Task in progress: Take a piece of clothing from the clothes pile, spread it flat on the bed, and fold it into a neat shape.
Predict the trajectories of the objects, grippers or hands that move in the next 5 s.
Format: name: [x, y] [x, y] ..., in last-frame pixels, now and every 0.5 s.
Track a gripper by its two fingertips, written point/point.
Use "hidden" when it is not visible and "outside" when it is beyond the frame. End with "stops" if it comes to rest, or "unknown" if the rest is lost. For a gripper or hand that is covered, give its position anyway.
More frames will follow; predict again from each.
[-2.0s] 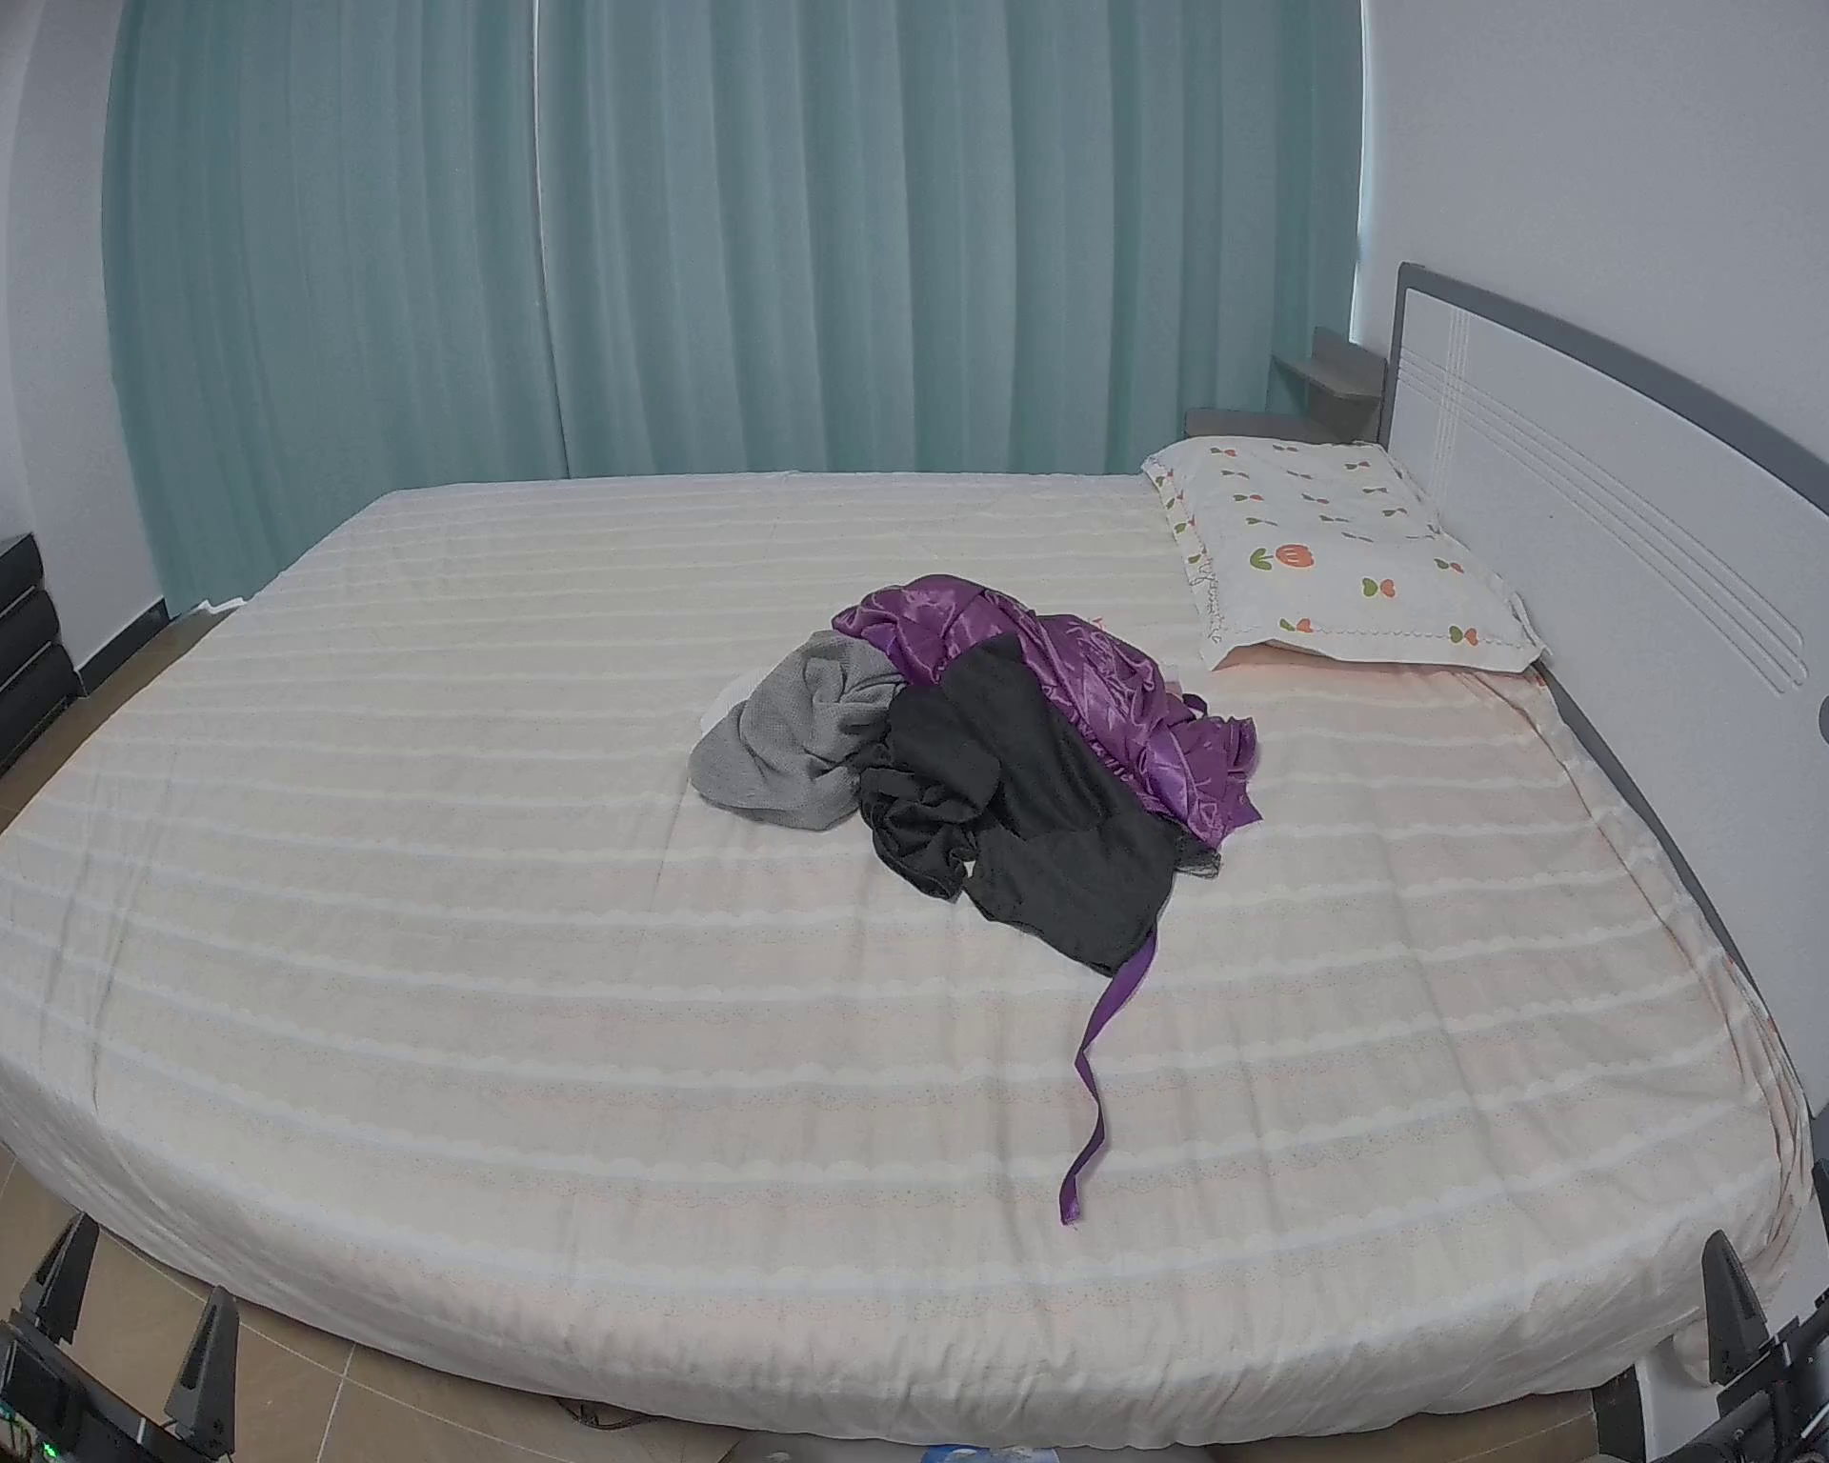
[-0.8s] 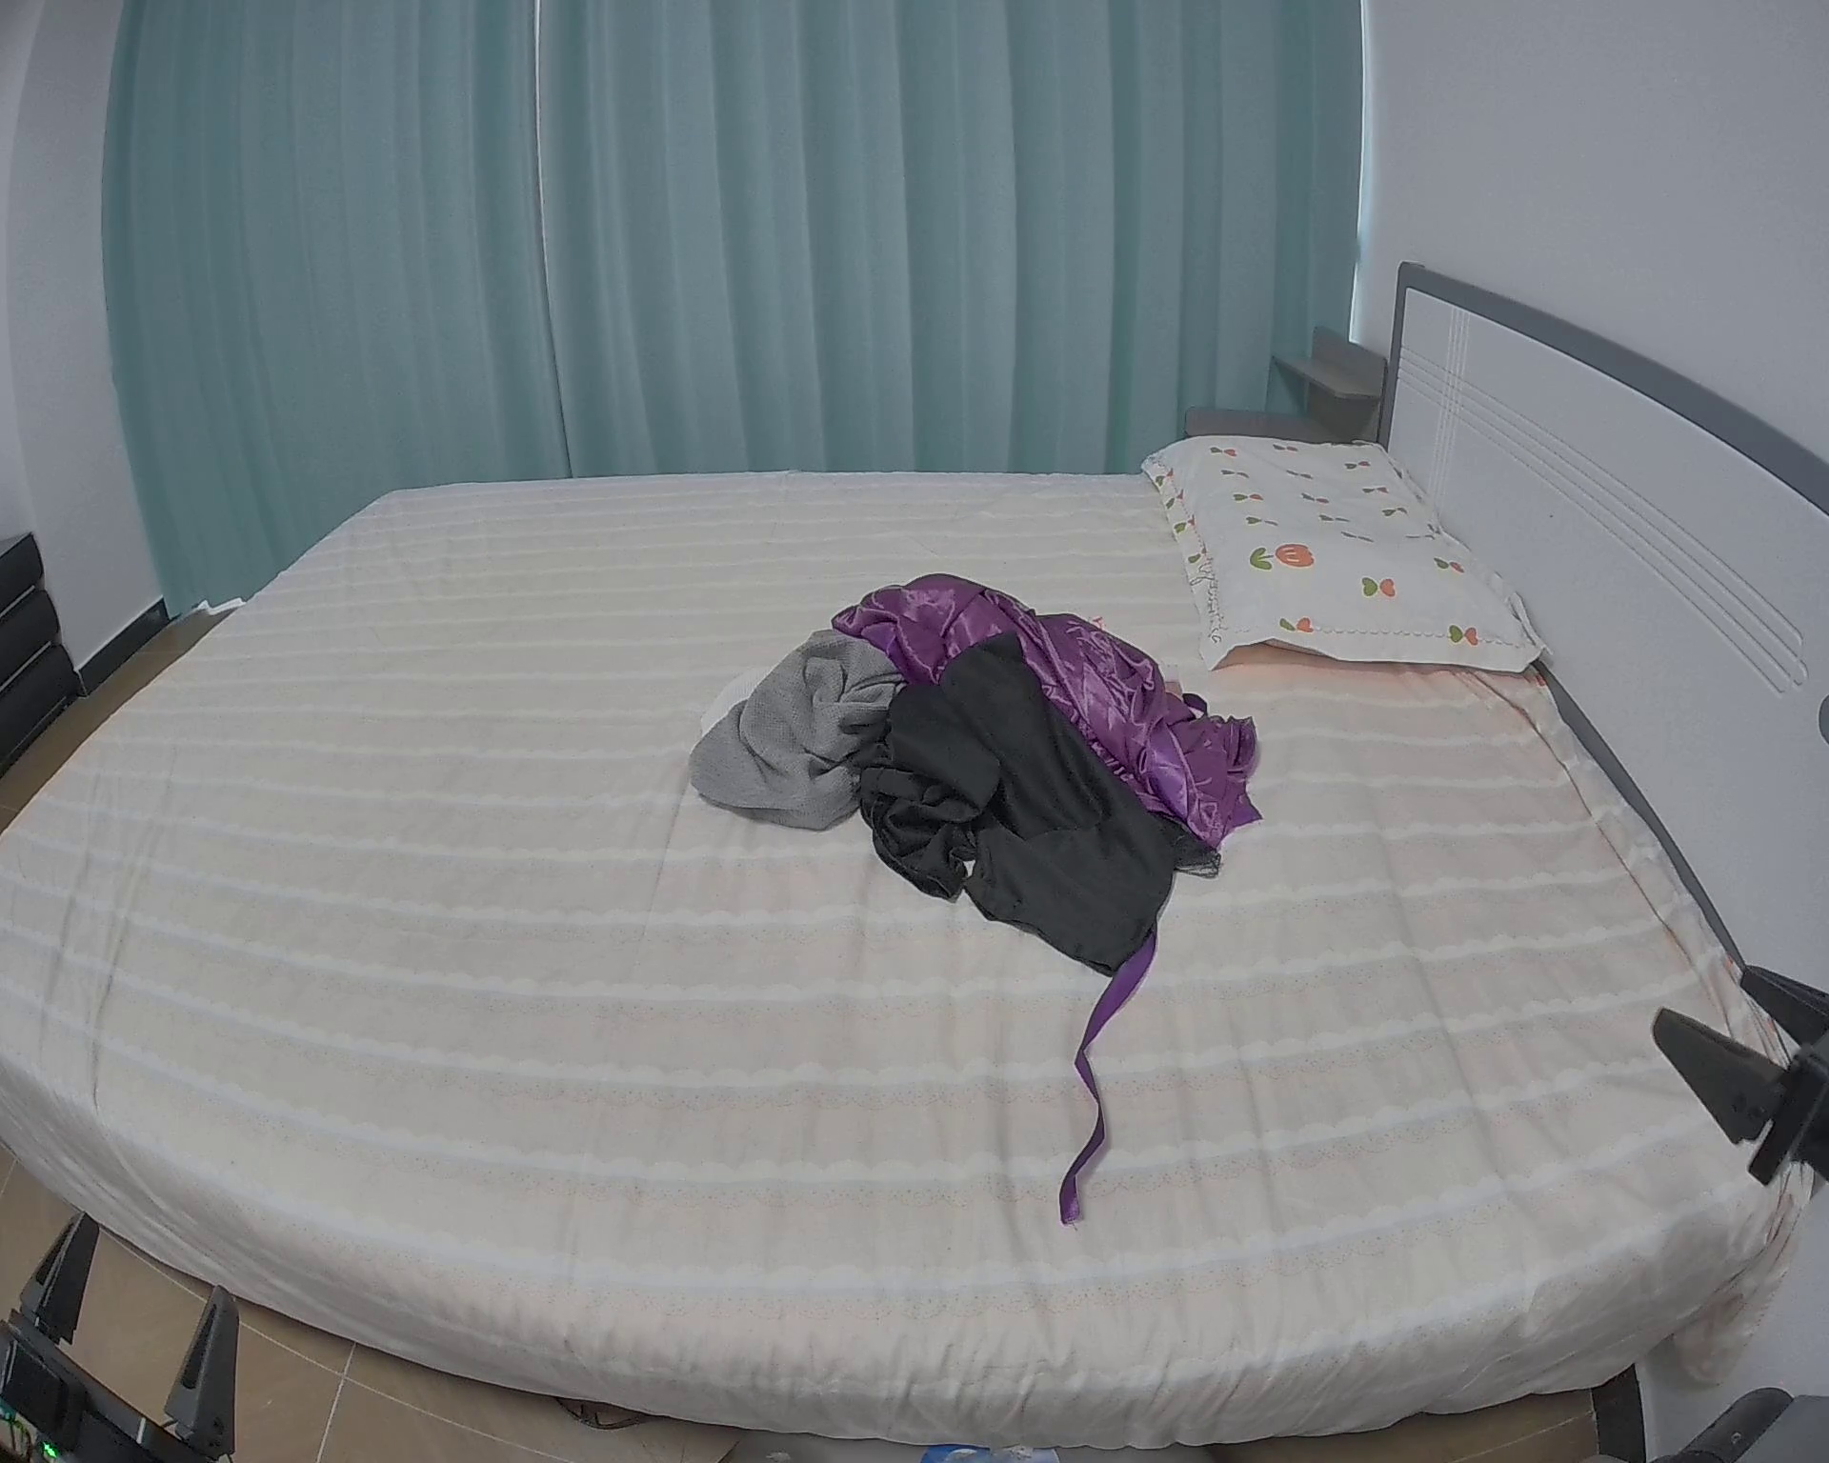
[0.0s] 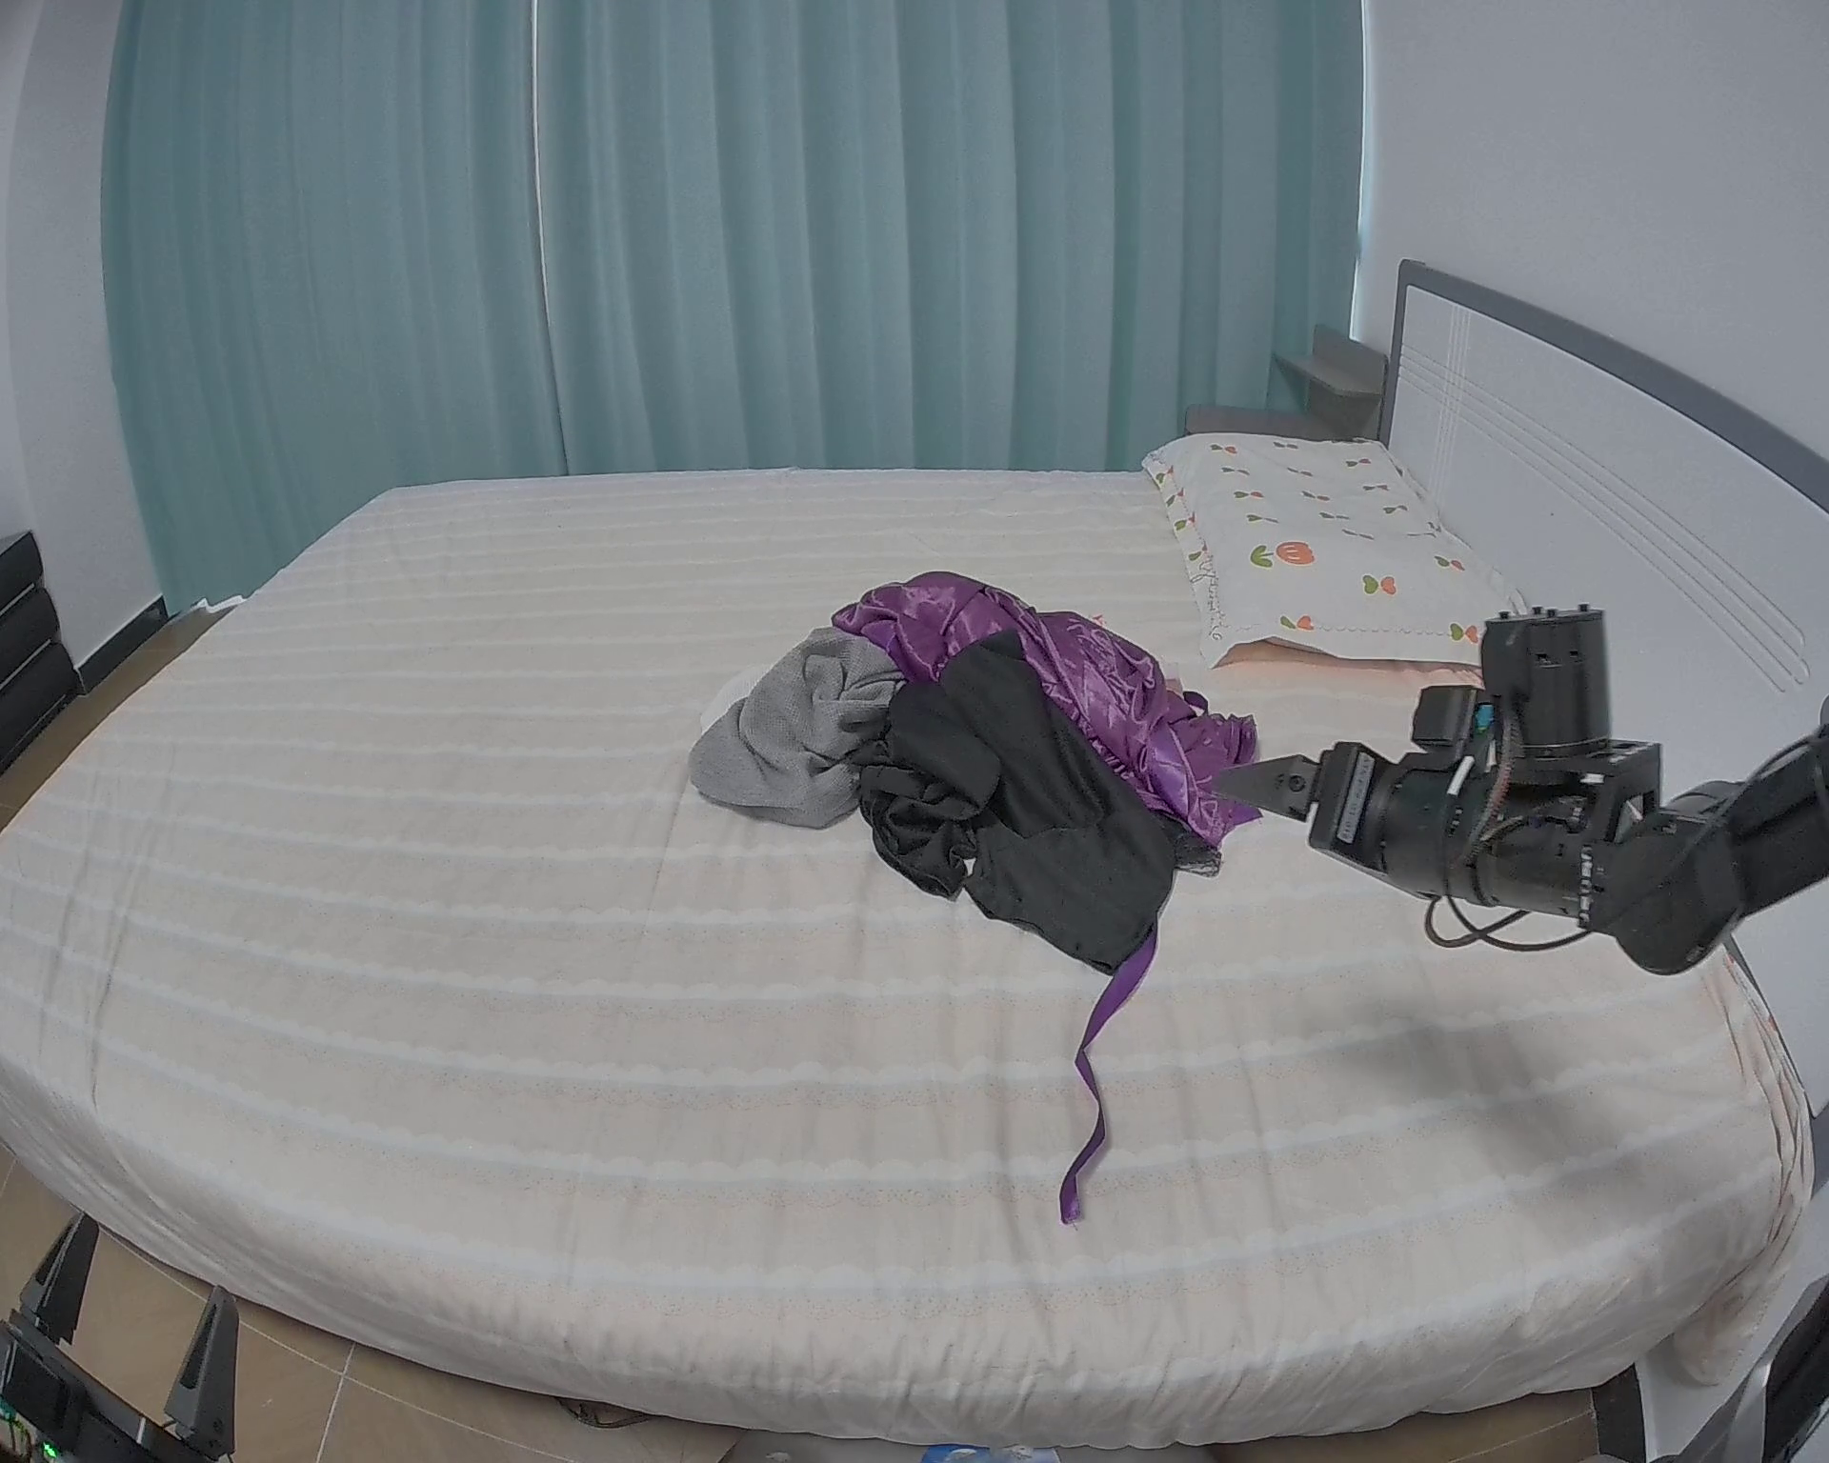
black long-sleeved shirt: [1020, 809] [1020, 809] [1020, 809] [1020, 809] [1015, 798] [1011, 791] [1008, 796] [1006, 821] [1048, 852] [1100, 884] [1136, 911]
robot's left gripper: [91, 1219]/[219, 1290] [91, 1219]/[219, 1290] [91, 1219]/[219, 1290] [91, 1219]/[219, 1290] [91, 1219]/[219, 1290] [91, 1219]/[219, 1290] [91, 1219]/[219, 1290] [91, 1218]/[219, 1290] [91, 1219]/[219, 1290] [88, 1207]/[224, 1295] [109, 1082]/[220, 1178]
robot's right gripper: [1225, 787]/[1331, 839] [1142, 810]/[1241, 870] [1056, 817]/[1143, 889] [959, 894]/[1051, 959] [1040, 867]/[1121, 940] [1084, 883]/[1118, 914] [1083, 901]/[1088, 906] [1089, 933]/[1095, 939] [1130, 853]/[1136, 859] [1202, 622]/[1206, 629] [1225, 592]/[1229, 599]

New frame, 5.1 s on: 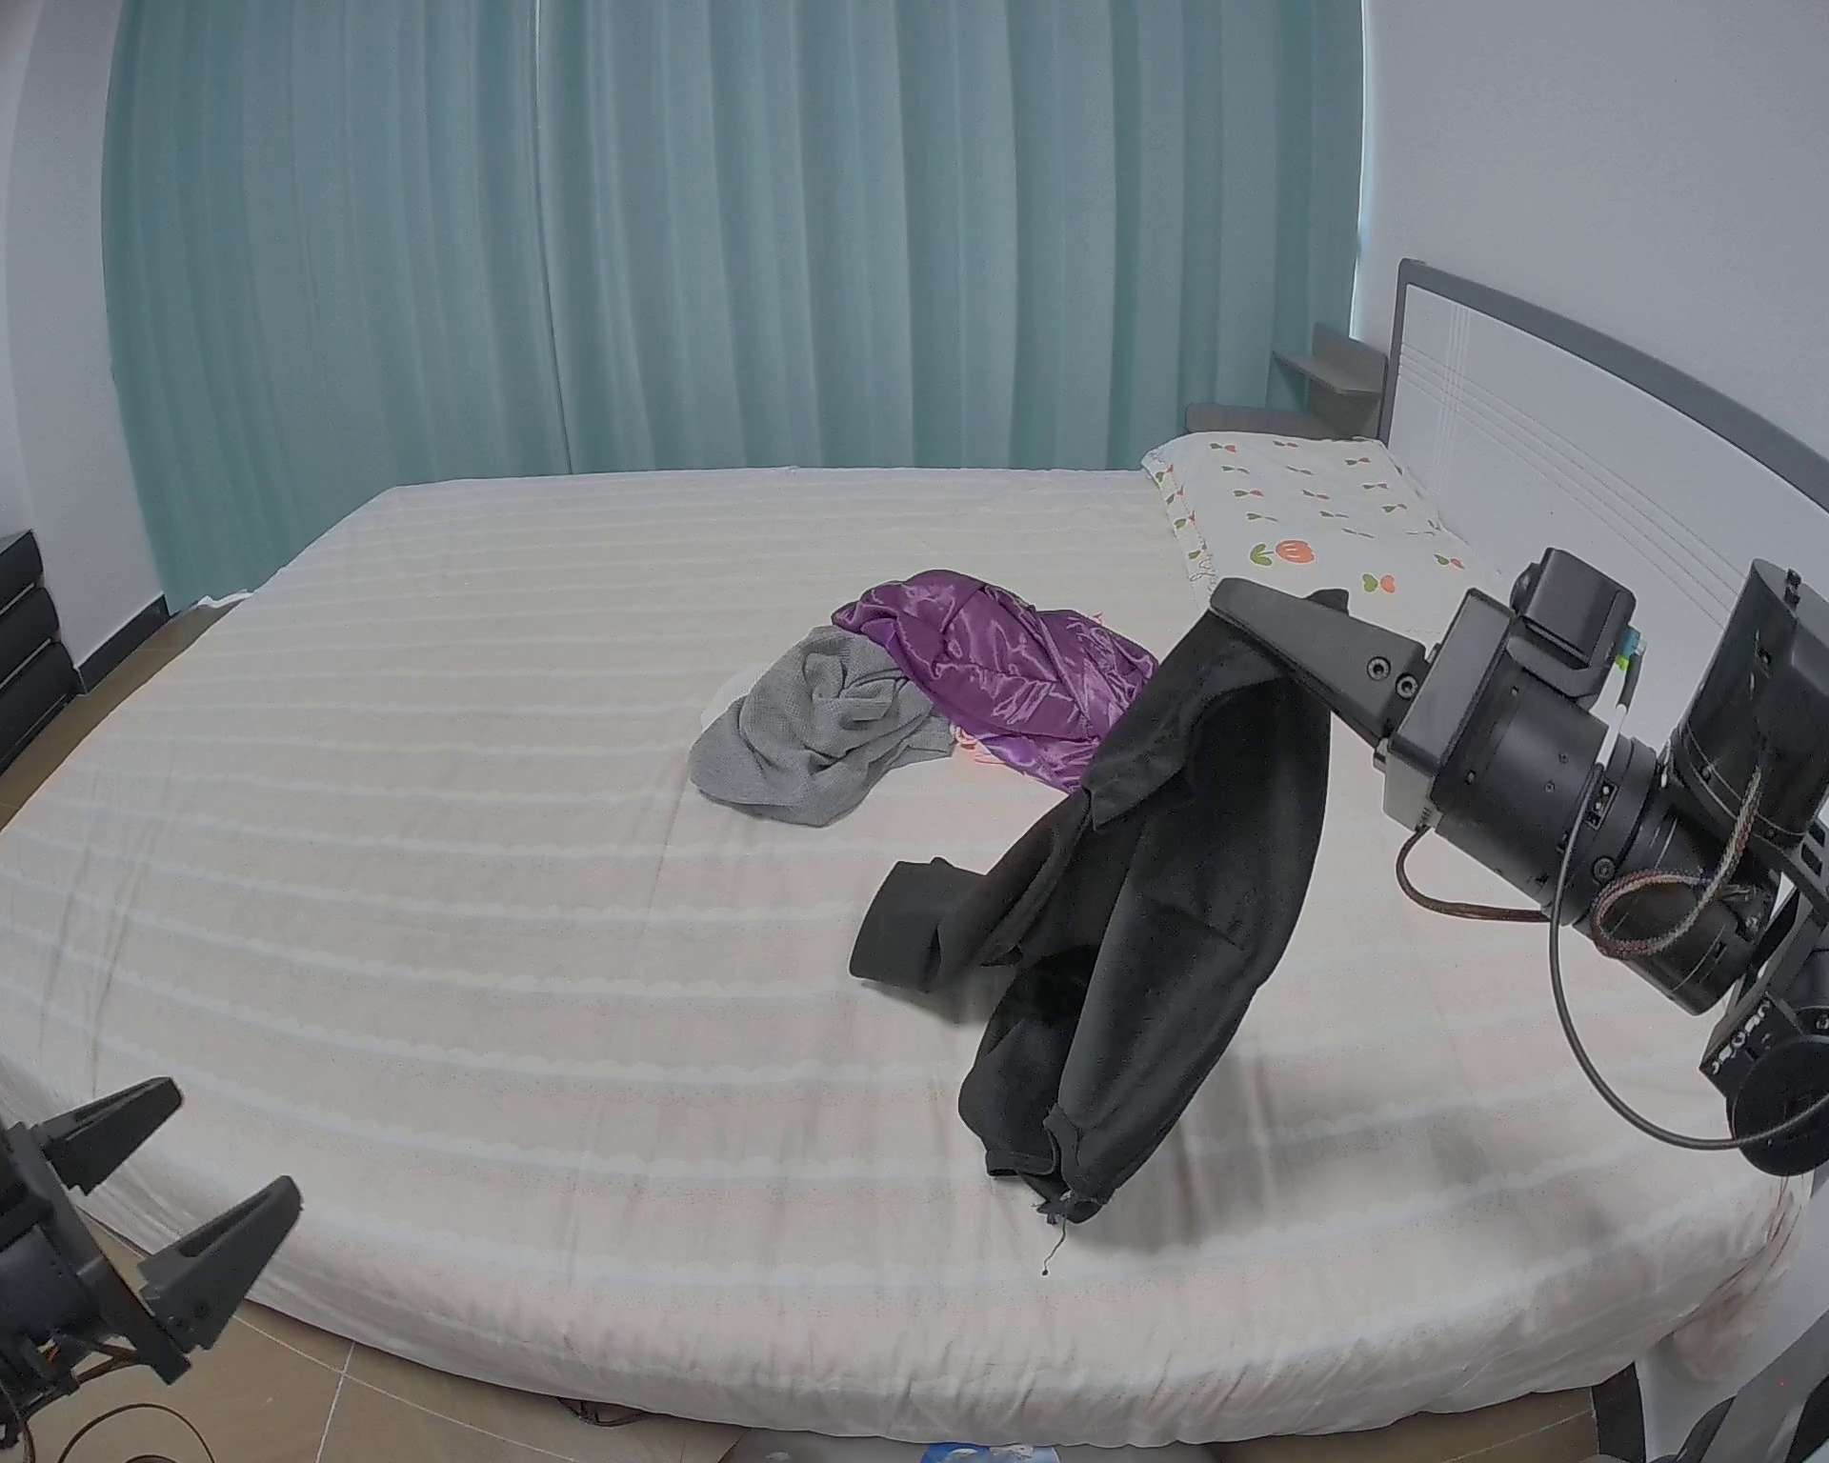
robot's left gripper: [168, 1087]/[281, 1184] [417, 1096]/[542, 1181] [544, 1057]/[684, 1095] [685, 1044]/[836, 1068] [768, 1001]/[920, 1021] [841, 973]/[987, 990] [843, 981]/[982, 990] [854, 1033]/[982, 1044] [880, 940]/[1003, 941] [871, 944]/[885, 943] [763, 940]/[781, 939]
robot's right gripper: [1226, 597]/[1229, 604] [1218, 633]/[1221, 640] [1211, 650]/[1215, 656] [1223, 660]/[1227, 667] [1229, 661]/[1232, 667] [1251, 637]/[1254, 644] [1246, 613]/[1249, 621] [1220, 609]/[1223, 616] [1214, 604]/[1217, 611] [1258, 595]/[1261, 602] [1287, 589]/[1291, 595]

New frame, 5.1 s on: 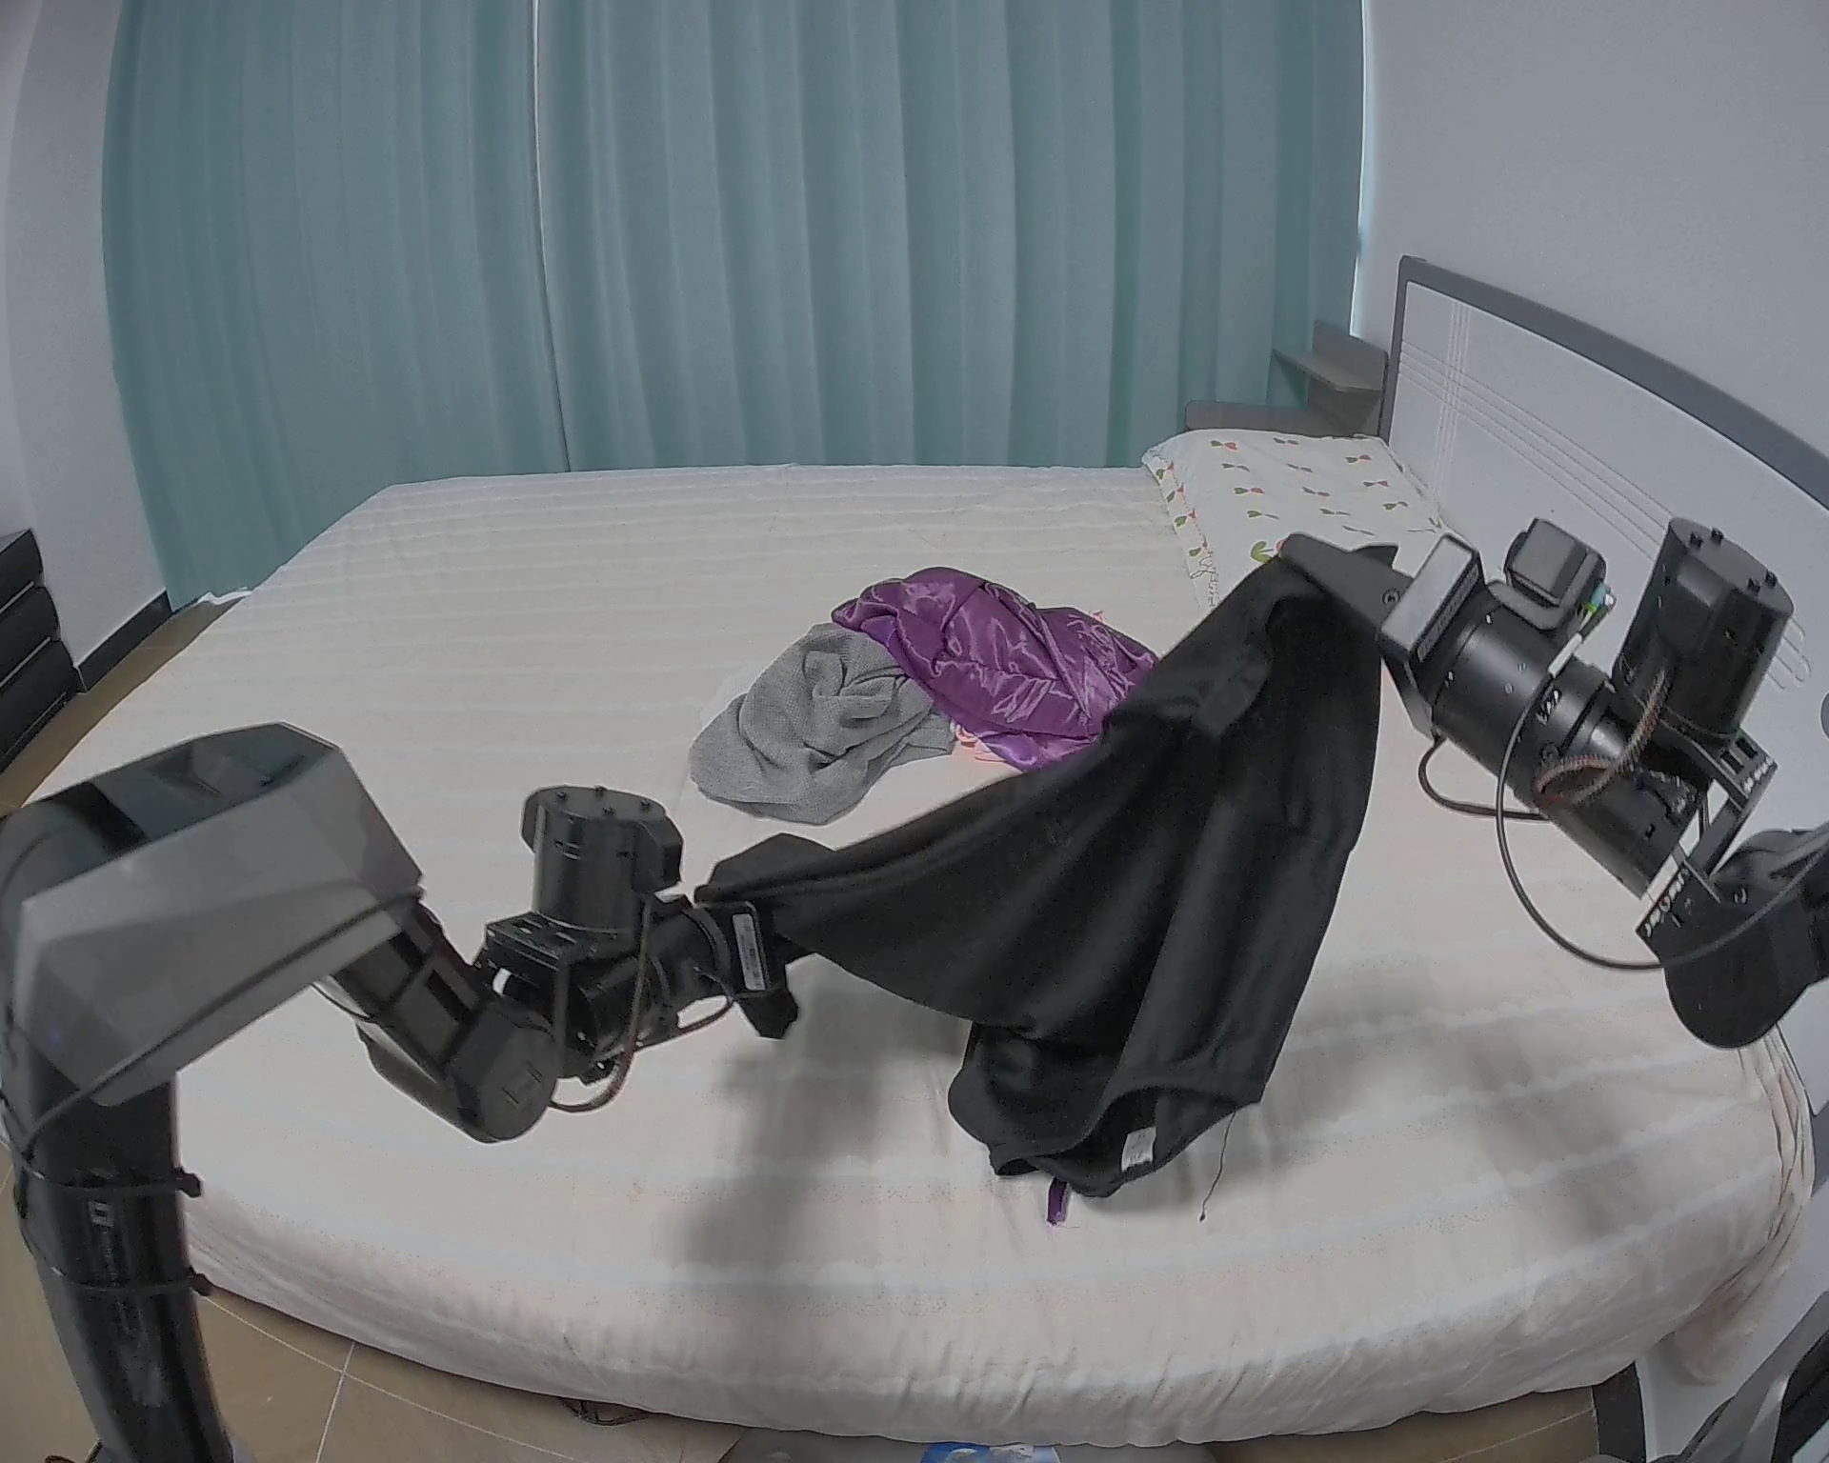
black long-sleeved shirt: [1126, 897] [1079, 936] [1031, 974] [1001, 996] [997, 993] [993, 989] [1008, 993] [1031, 1007] [1048, 1021] [1052, 1028] [1053, 1037]
robot's left gripper: [735, 914]/[753, 913] [623, 717]/[641, 708] [650, 924]/[667, 912] [655, 997]/[672, 986] [663, 1019]/[680, 1010] [667, 996]/[683, 984] stops
robot's right gripper: [1295, 549]/[1299, 556] [1343, 406]/[1348, 413] [1303, 737]/[1307, 743] [1299, 871]/[1303, 876] [1306, 885]/[1311, 891] [1305, 887]/[1309, 893] [1306, 875]/[1310, 881] stops

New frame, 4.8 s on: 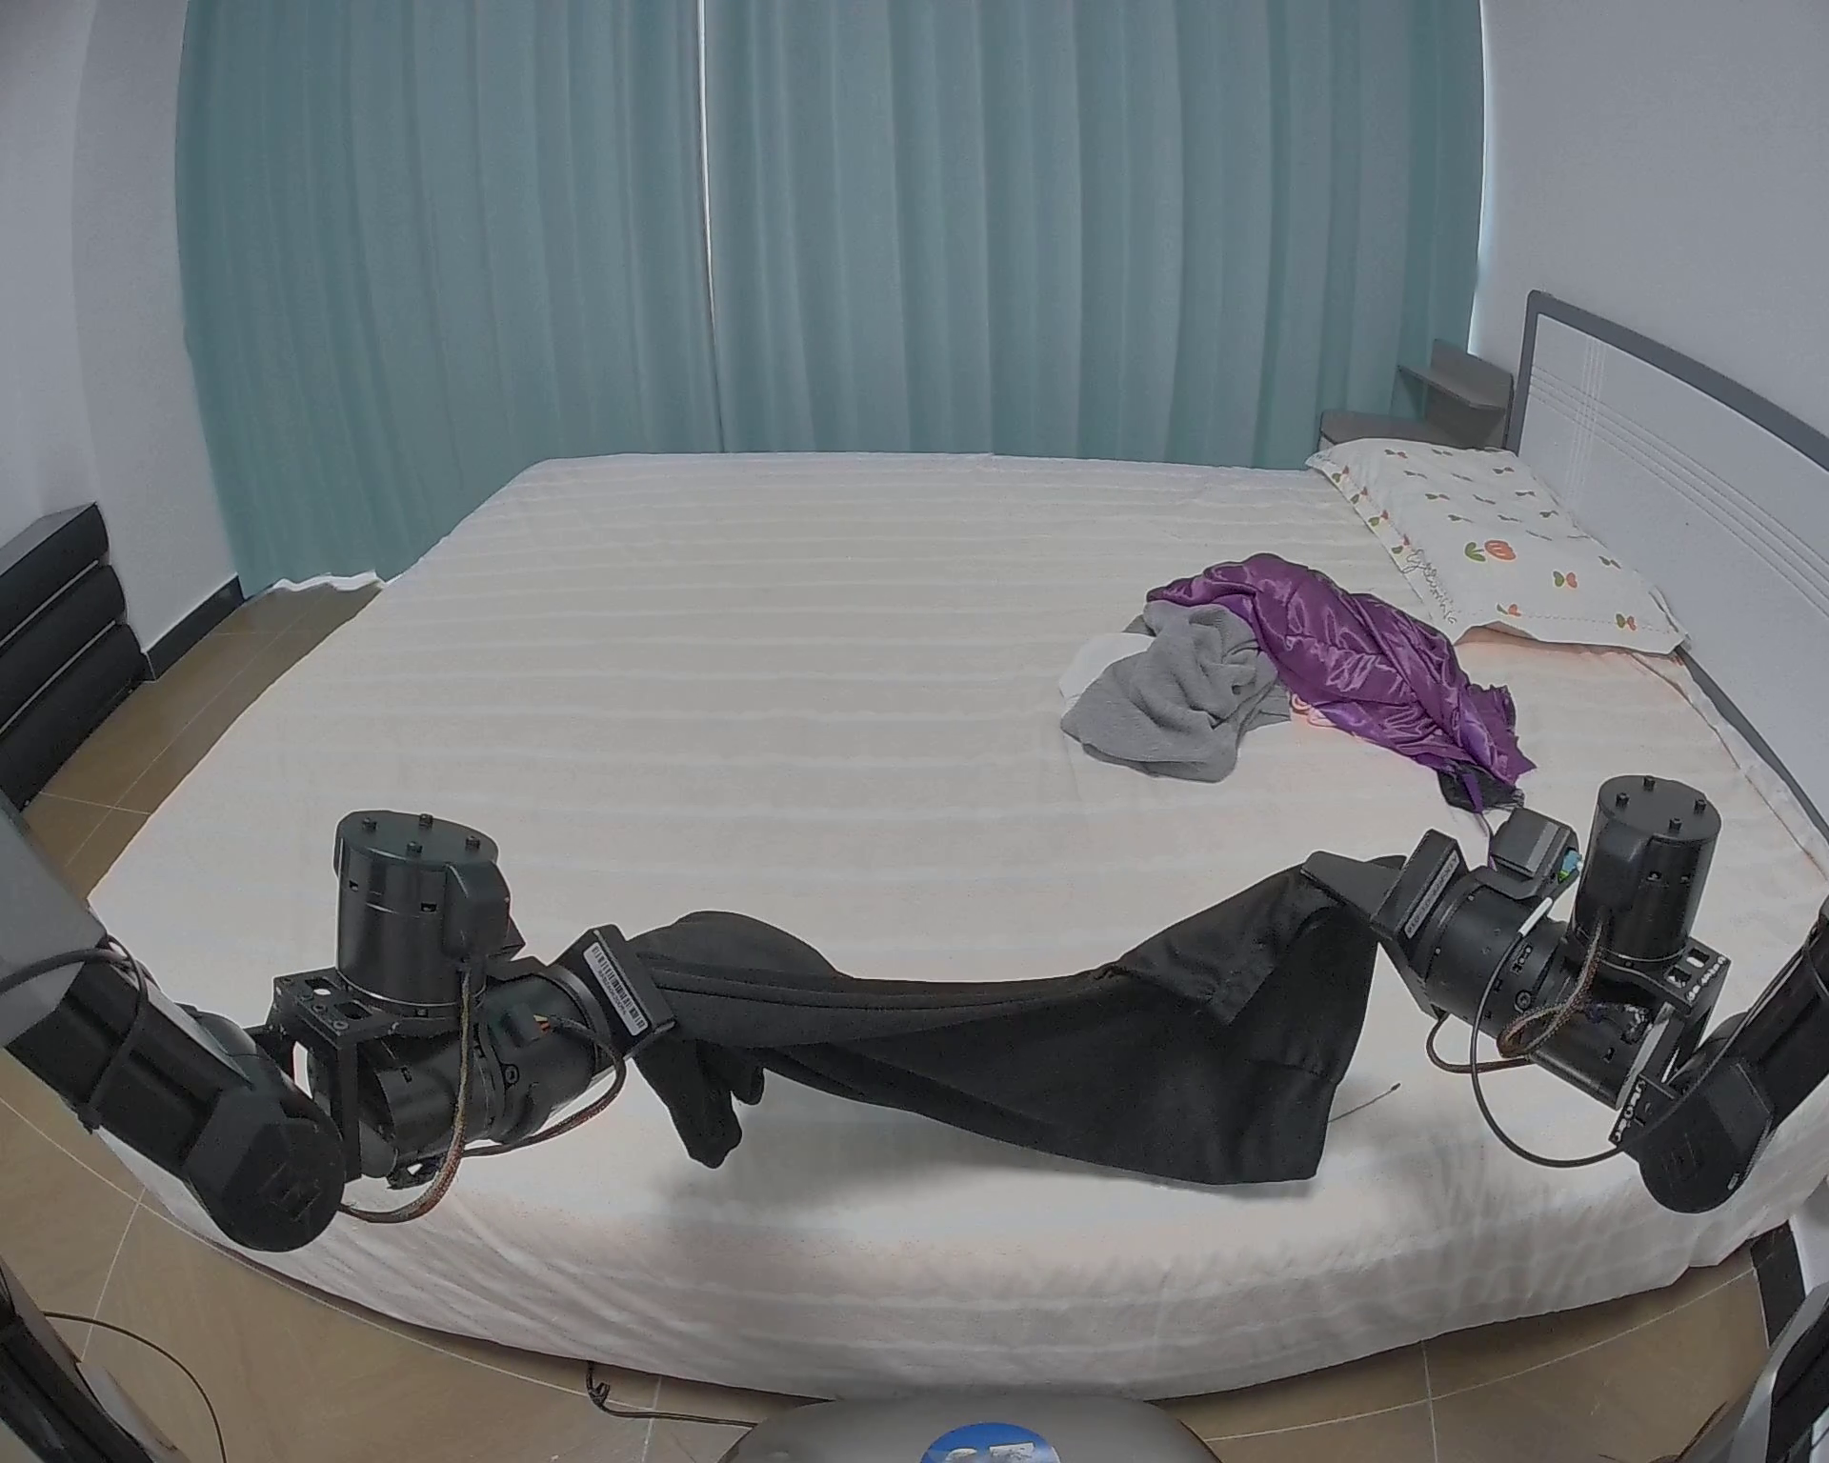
black long-sleeved shirt: [1052, 1032] [1054, 1046] [1055, 1072] [1075, 1058] [1127, 976] [1135, 932] [1096, 957] [1079, 996] [1056, 1022] [1032, 1030] [996, 1019]
robot's left gripper: [660, 994]/[676, 982] [660, 1002]/[675, 990] [669, 1048]/[686, 1037] [663, 1084]/[680, 1074] [653, 1030]/[670, 1018] [694, 931]/[711, 916] [726, 907]/[741, 893] [737, 965]/[752, 952] [713, 1002]/[760, 965] [638, 981]/[737, 905] [613, 870]/[712, 800]
robot's right gripper: [1314, 867]/[1318, 873] [1312, 875]/[1316, 881] [1345, 905]/[1349, 911] [1387, 918]/[1390, 924] [1482, 708]/[1483, 716] [1393, 612]/[1396, 621] [1296, 628]/[1300, 635] [1233, 685]/[1239, 690] [1180, 701]/[1197, 718] [1190, 683]/[1262, 754] [1209, 710]/[1278, 780]

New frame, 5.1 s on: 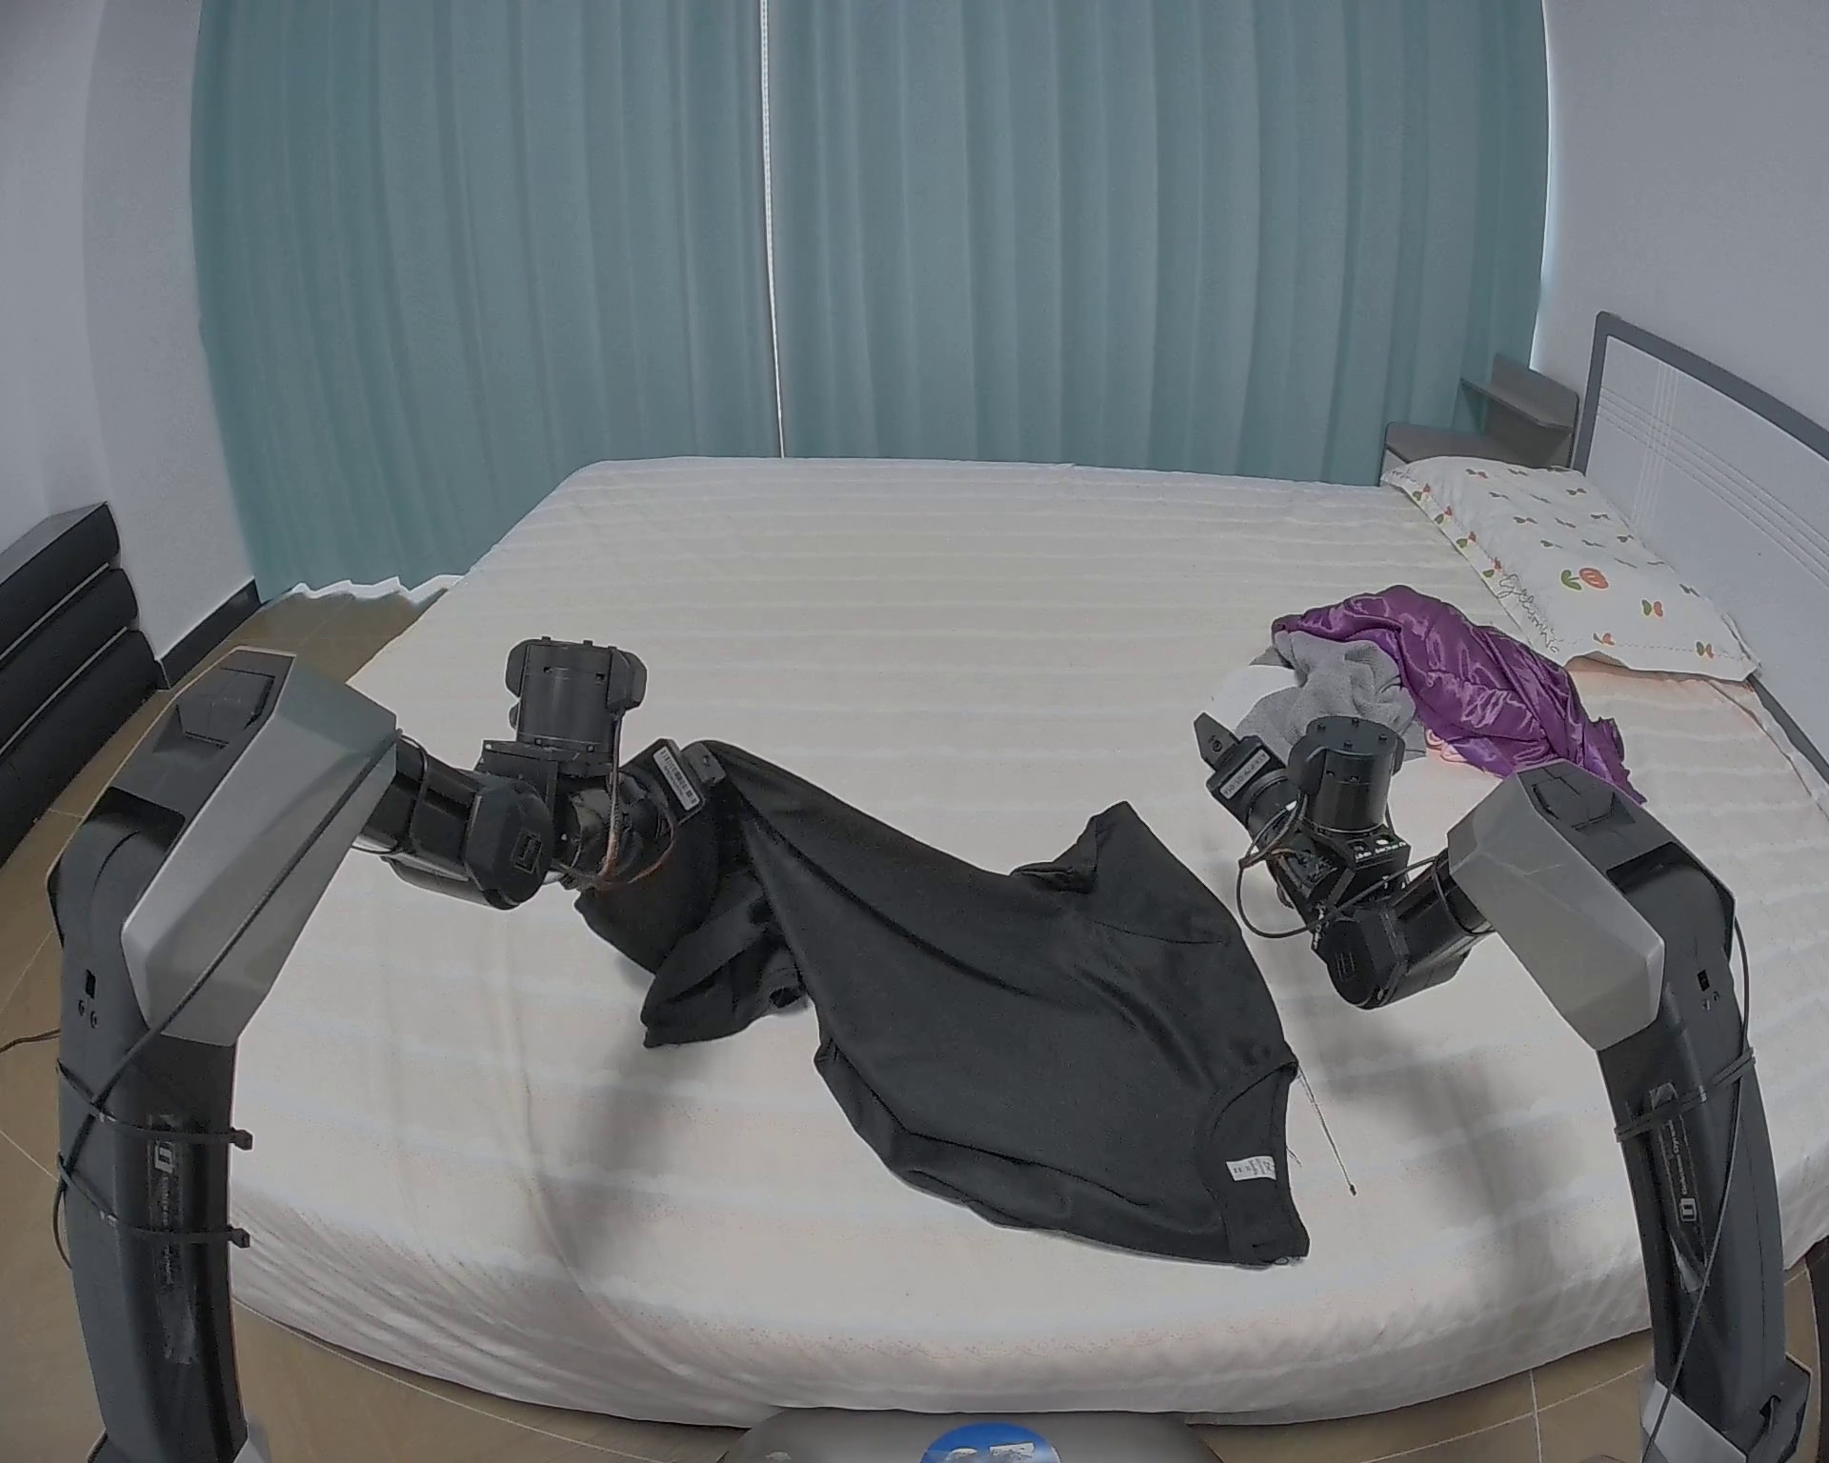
robot's left gripper: [615, 842]/[712, 772] [619, 825]/[713, 763] [618, 892]/[715, 834] [576, 974]/[667, 896] [580, 991]/[649, 886] [607, 1009]/[676, 904] [615, 1029]/[685, 926] [612, 1046]/[683, 944] [602, 1057]/[674, 954] stops
robot's right gripper: [1208, 727]/[1278, 796] [1191, 788]/[1262, 855] [1177, 845]/[1250, 909] [1175, 845]/[1246, 908] [1173, 891]/[1228, 936] [1233, 850]/[1238, 855] [1270, 765]/[1275, 770] [1236, 780]/[1304, 845] [1258, 848]/[1328, 915] [1263, 905]/[1327, 989] [1250, 973]/[1310, 1065]

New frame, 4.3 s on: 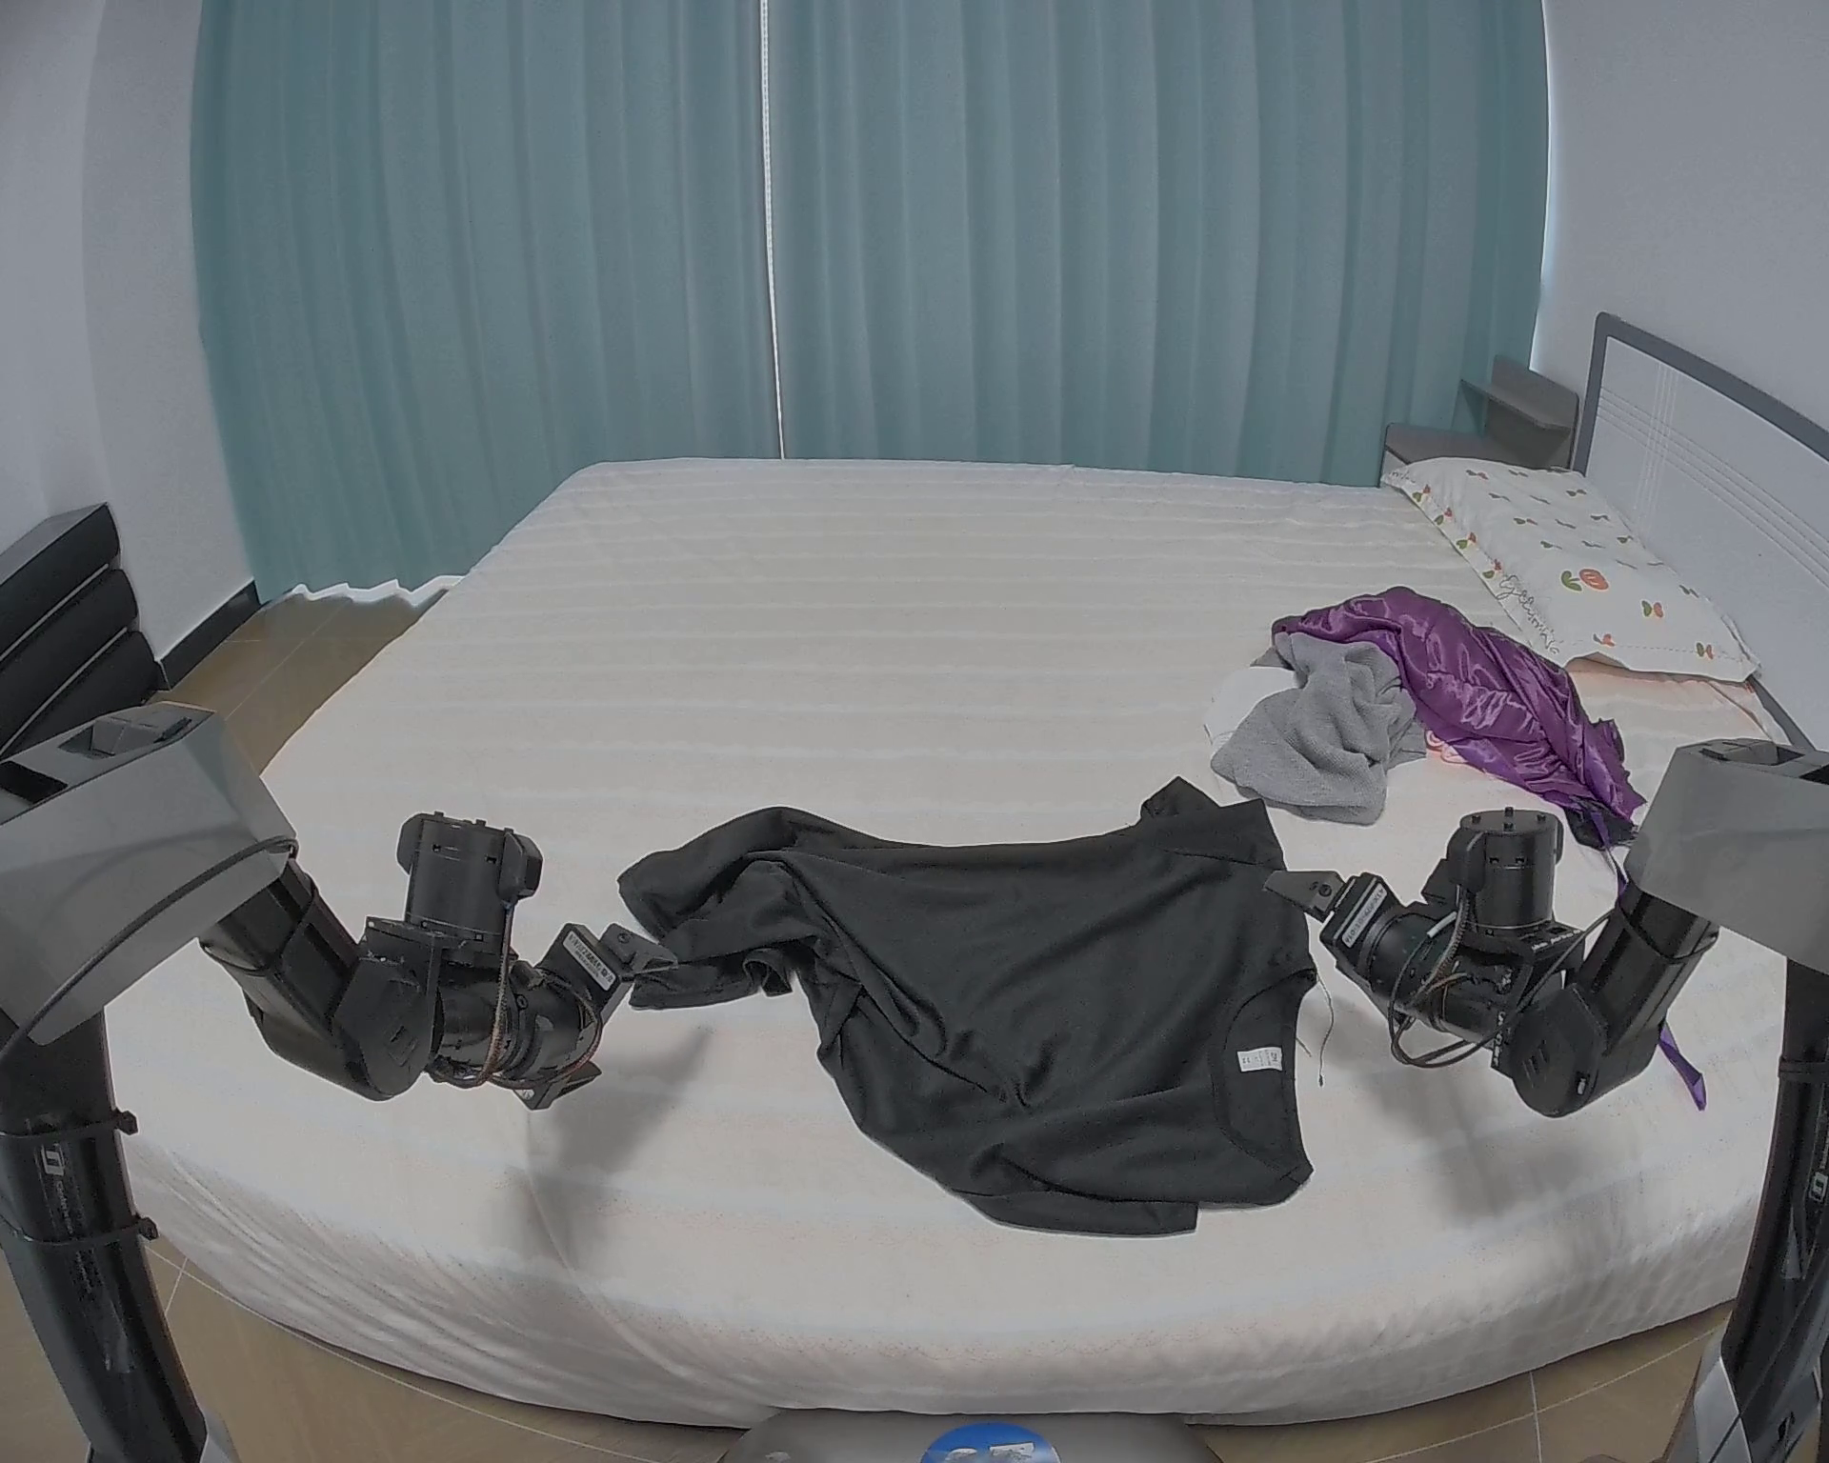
black long-sleeved shirt: [1017, 1000] [1017, 1000] [1017, 1000] [1017, 1000] [1017, 1000] [1017, 1000] [1013, 1000] [996, 1000] [971, 1002] stops
robot's left gripper: [597, 1063]/[669, 960] [594, 1068]/[668, 965] [594, 1061]/[669, 962] [593, 1056]/[670, 959] [625, 1019]/[703, 927] [649, 982]/[667, 965] [593, 991]/[598, 986] [503, 975]/[510, 972] [431, 972]/[437, 968] [424, 989]/[429, 986] [430, 997]/[435, 993]
robot's right gripper: [1274, 886]/[1341, 963] [1252, 949]/[1312, 1041] [1245, 996]/[1306, 1085] [1235, 1010]/[1297, 1098] [1235, 1008]/[1297, 1096] [1237, 1007]/[1299, 1095] [1237, 1019]/[1300, 1106] [1241, 1038]/[1307, 1125] [1238, 1045]/[1307, 1130] [1295, 1048]/[1303, 1058] [1278, 1051]/[1296, 1069]

